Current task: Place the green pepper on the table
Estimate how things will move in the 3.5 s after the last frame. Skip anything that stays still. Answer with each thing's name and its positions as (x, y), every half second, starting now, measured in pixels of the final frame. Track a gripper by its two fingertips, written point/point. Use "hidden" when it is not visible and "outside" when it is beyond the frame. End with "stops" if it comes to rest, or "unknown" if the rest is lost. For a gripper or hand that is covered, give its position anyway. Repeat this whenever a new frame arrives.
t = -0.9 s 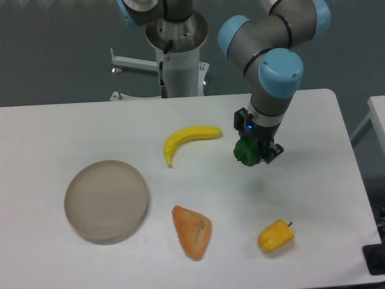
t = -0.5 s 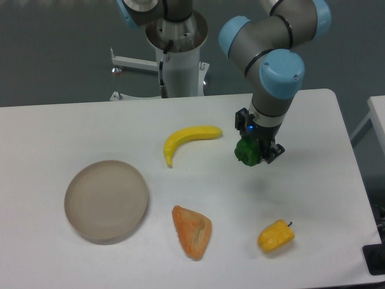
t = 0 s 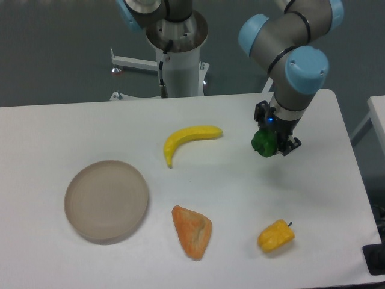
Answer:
green pepper: (264, 143) (265, 132) (257, 138) stops
gripper: (271, 149)/(265, 142) (271, 137)/(267, 129) (263, 145)/(257, 134) (269, 149)/(256, 124) (267, 153)/(250, 128) (271, 164)/(251, 137) (265, 168)/(245, 141) (262, 167)/(243, 140)

